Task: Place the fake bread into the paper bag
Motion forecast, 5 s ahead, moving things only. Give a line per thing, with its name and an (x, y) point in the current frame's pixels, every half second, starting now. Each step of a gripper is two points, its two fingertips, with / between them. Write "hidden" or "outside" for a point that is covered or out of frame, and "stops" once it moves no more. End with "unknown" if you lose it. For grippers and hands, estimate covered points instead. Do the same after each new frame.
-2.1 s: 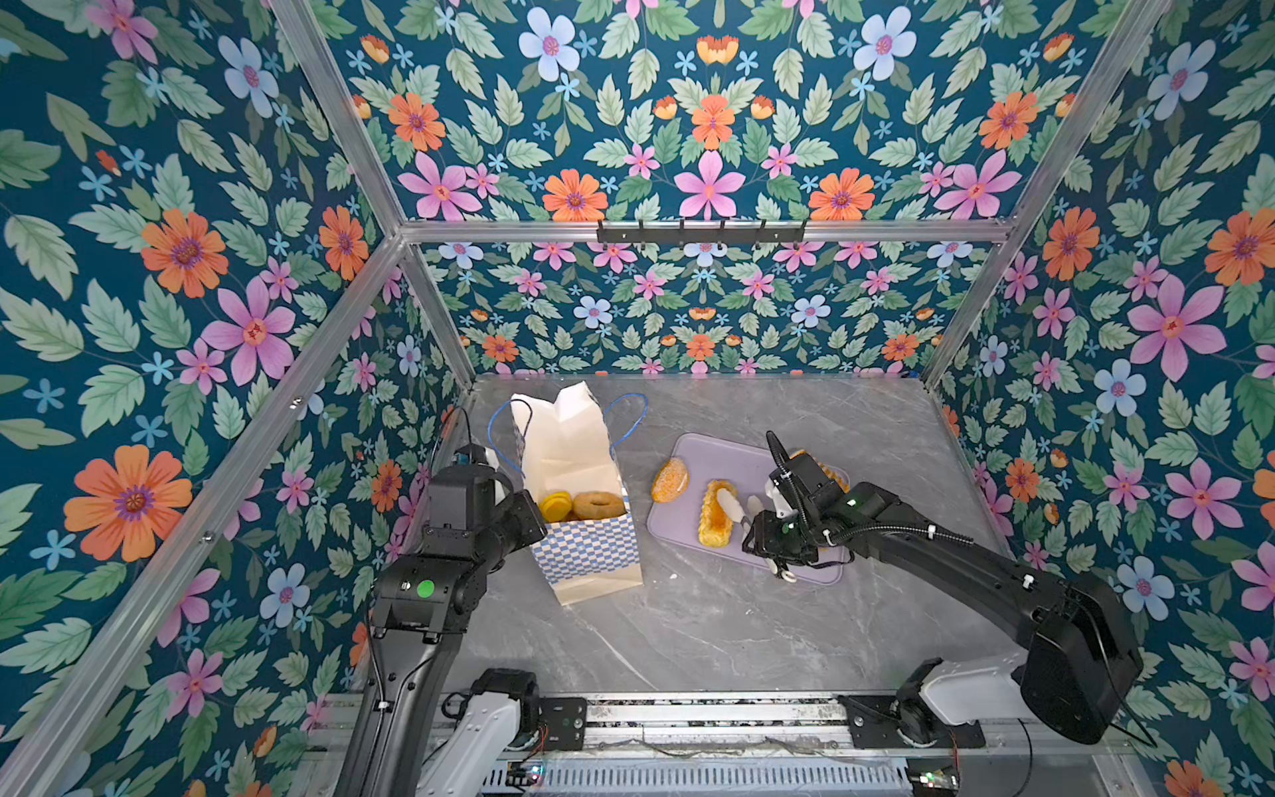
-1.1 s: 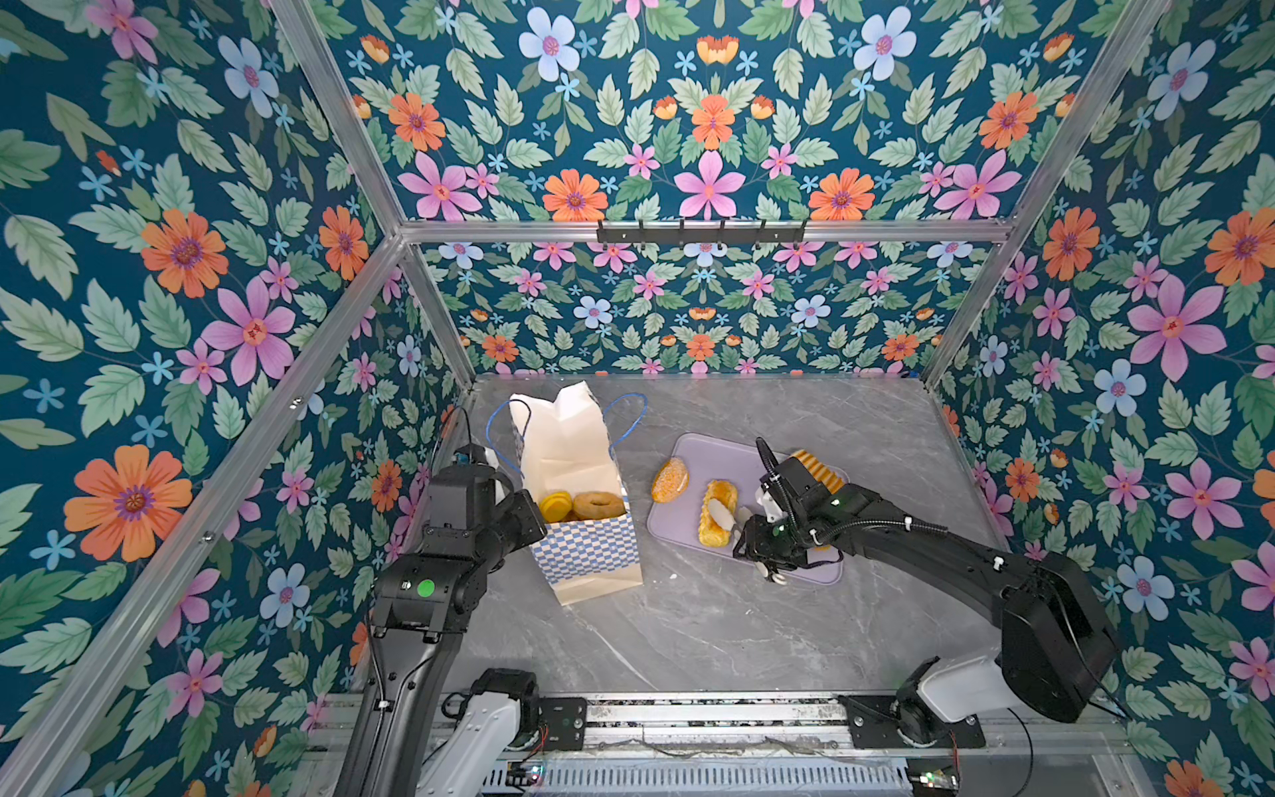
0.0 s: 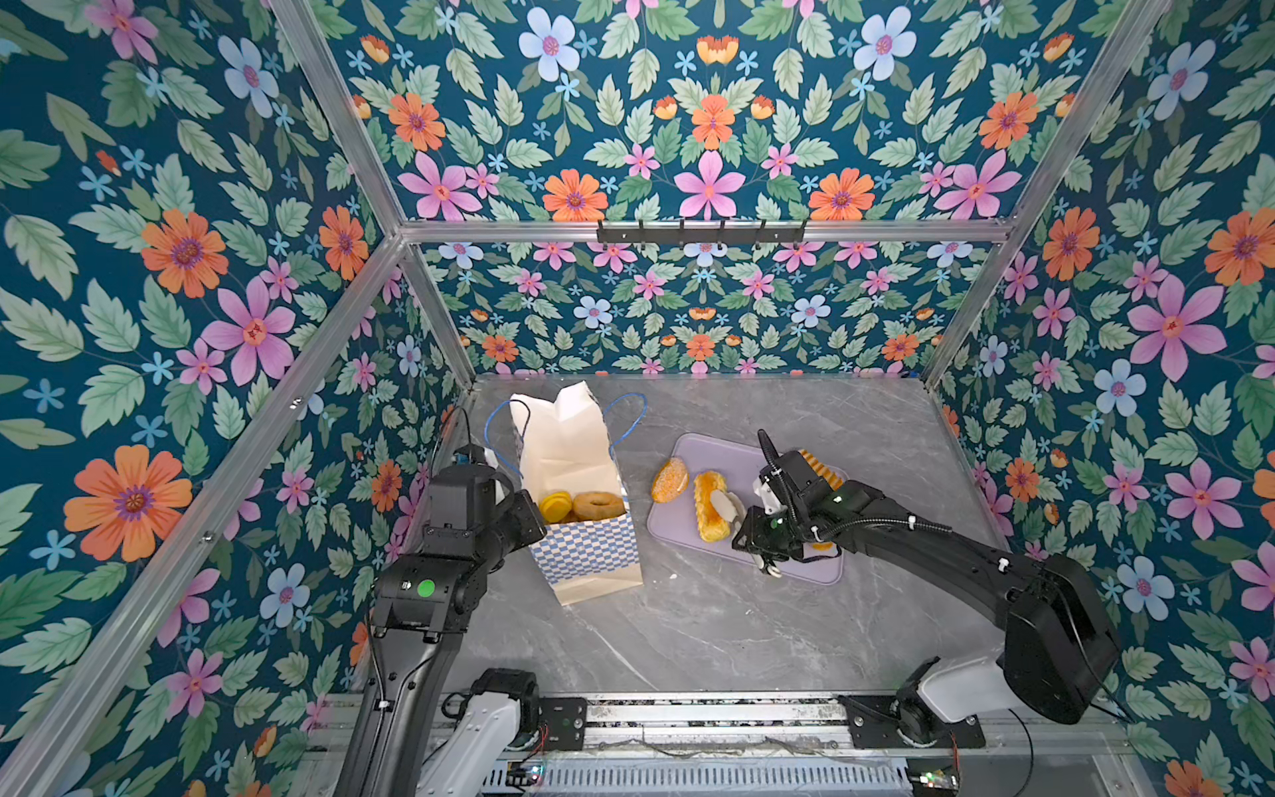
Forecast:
long yellow bread: (711, 506) (717, 498) (721, 488) (725, 480) (733, 470) (740, 457) (742, 442) (747, 422) (747, 406) (743, 386) (731, 373)
robot's right gripper: (734, 546)/(747, 550) (740, 541)/(753, 545) (746, 534)/(758, 537) (751, 529)/(763, 532) (759, 520)/(771, 523) (764, 514)/(777, 516) (771, 501)/(784, 503) (777, 485)/(790, 487) (781, 473)/(793, 475) (781, 455)/(794, 456) (770, 447)/(781, 448)

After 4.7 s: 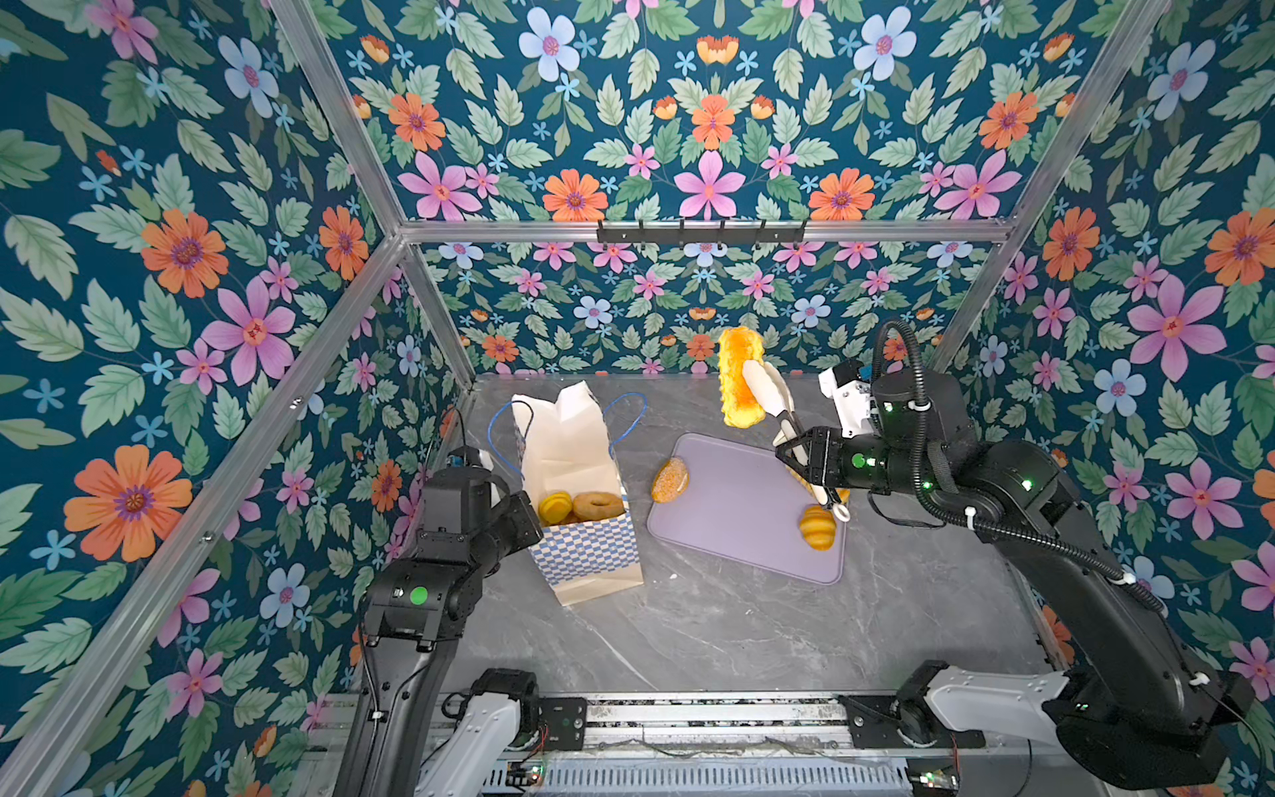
long yellow bread: (741, 377) (722, 369) (685, 372) (648, 379) (602, 391) (580, 412) (570, 433) (570, 470) (567, 507) stops
robot's right gripper: (777, 451)/(789, 452) (763, 443)/(773, 445) (734, 448)/(744, 449) (703, 453)/(713, 453) (662, 462)/(672, 461) (629, 471)/(641, 467) (621, 485)/(635, 481) (613, 493)/(635, 485) (619, 485)/(640, 477) (681, 455)/(702, 449) (732, 459)/(751, 461)

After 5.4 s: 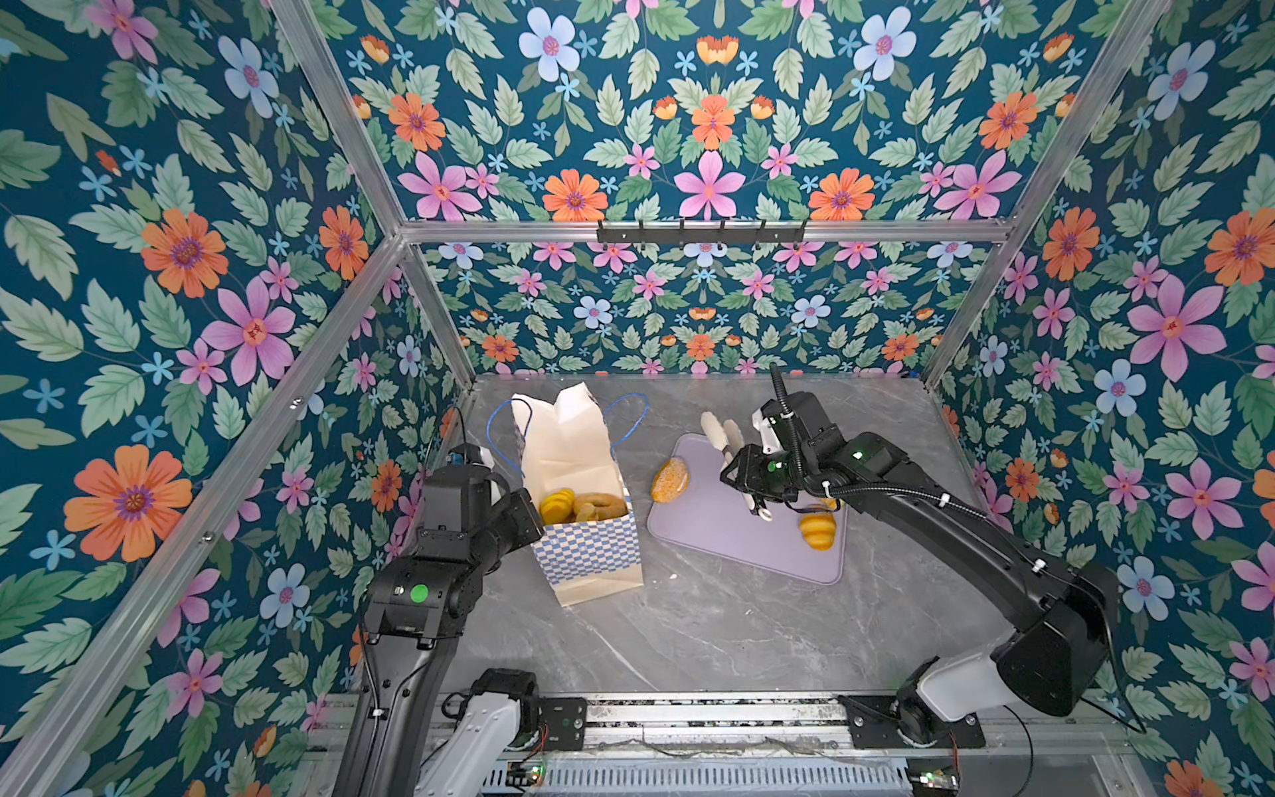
tan wedge-shaped bread: (669, 480) (669, 480) (669, 480) (669, 480) (671, 481) (677, 472) (705, 455) (736, 438) (752, 422) (746, 405) (740, 389)
robot's right gripper: (722, 478)/(738, 483) (695, 496)/(711, 504) (688, 500)/(707, 510) (679, 504)/(697, 514) (676, 507)/(690, 515) (688, 502)/(700, 509) (707, 491)/(720, 497) (741, 484)/(756, 488) (770, 481)/(787, 484) (783, 468)/(799, 471) (773, 456)/(788, 458)

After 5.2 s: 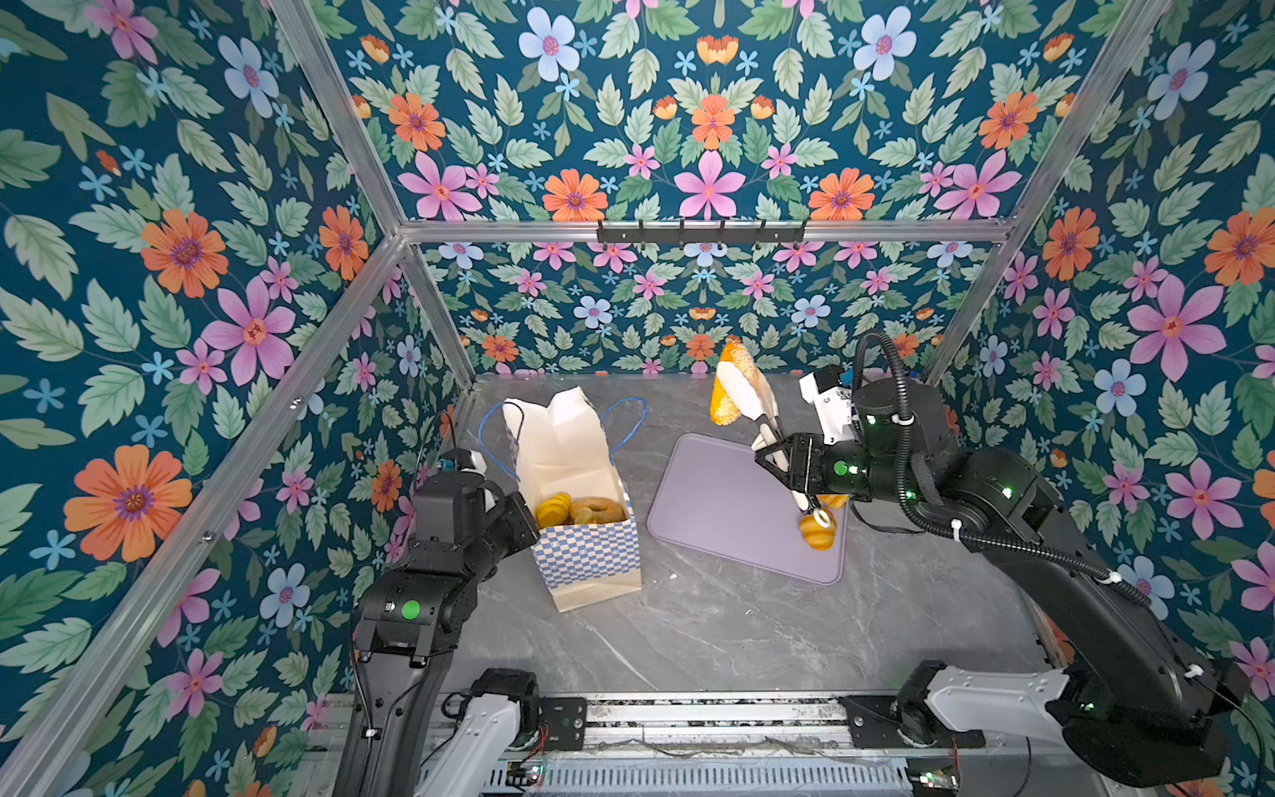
tan wedge-shaped bread: (737, 383) (686, 388) (636, 394) (605, 408) (588, 428) (571, 448) (570, 458) (574, 464) (576, 492) (573, 482) (572, 478)
robot's right gripper: (757, 455)/(771, 456) (714, 459)/(728, 457) (672, 469)/(687, 463) (629, 478)/(645, 471) (613, 489)/(629, 481) (607, 502)/(625, 493) (609, 511)/(628, 502) (612, 517)/(633, 505) (608, 513)/(636, 498) (612, 507)/(640, 492) (630, 491)/(658, 476)

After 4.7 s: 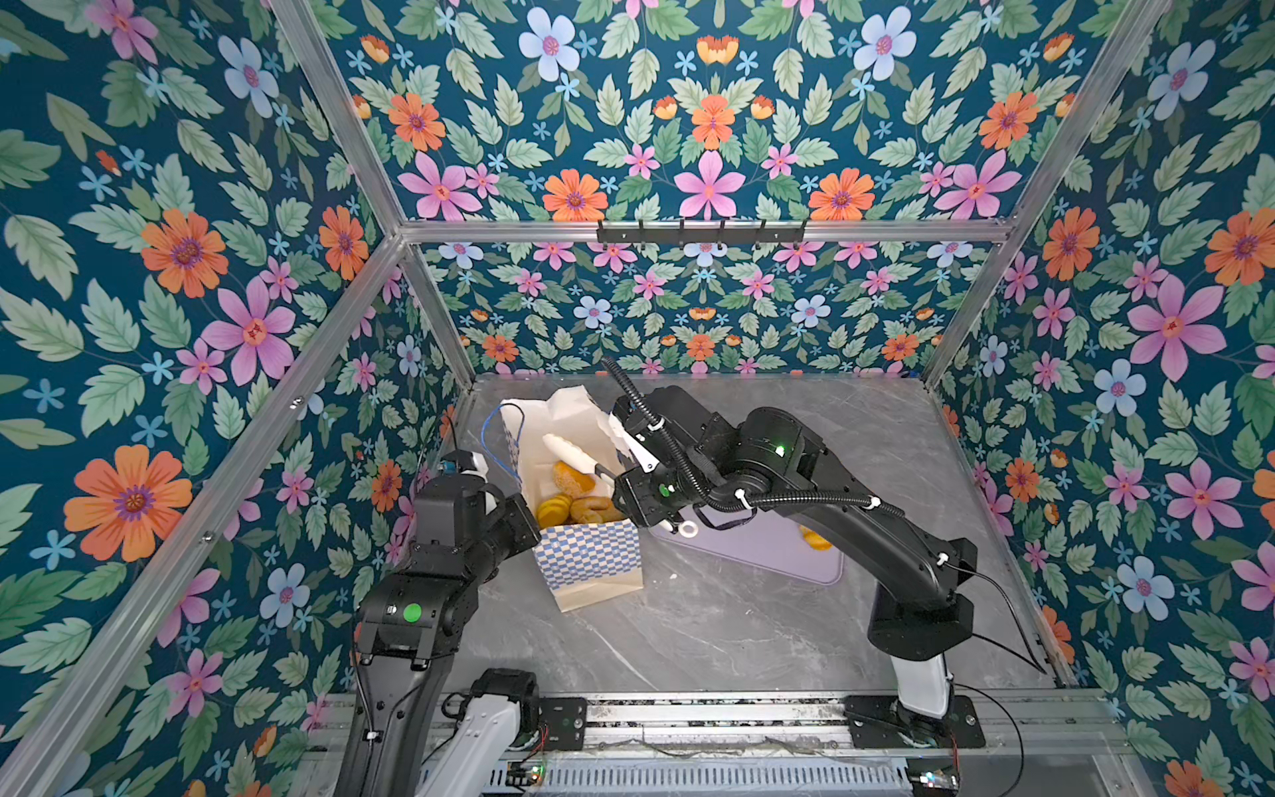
robot's right gripper: (617, 501)/(645, 486) (644, 483)/(672, 468) (688, 478)/(717, 463) (745, 501)/(774, 493) (777, 535)/(806, 531) (798, 548)/(826, 549) (815, 560)/(845, 564) (813, 567)/(844, 571) (813, 569)/(842, 573) (816, 570)/(839, 573) (816, 562)/(835, 565)

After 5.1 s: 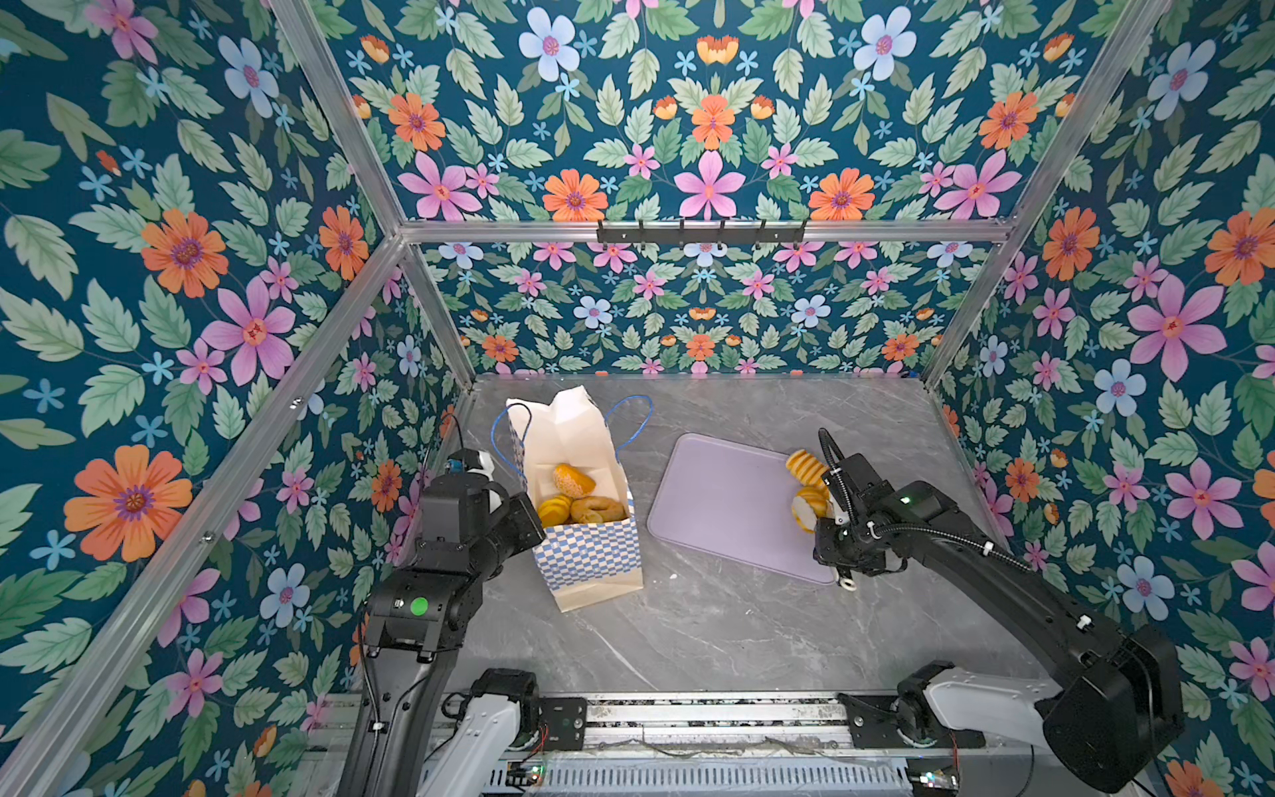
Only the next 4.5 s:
small round striped bun: (811, 508) (801, 478) (795, 448) (783, 422) (744, 411) (704, 402) (659, 401) (610, 410) (575, 425) (567, 442)
robot's right gripper: (815, 556)/(834, 560) (809, 529)/(827, 533) (806, 504)/(822, 508) (797, 481)/(812, 486) (767, 472)/(781, 474) (741, 475)/(755, 475) (702, 477)/(716, 473) (665, 482)/(680, 476) (627, 490)/(642, 482) (616, 506)/(631, 497)

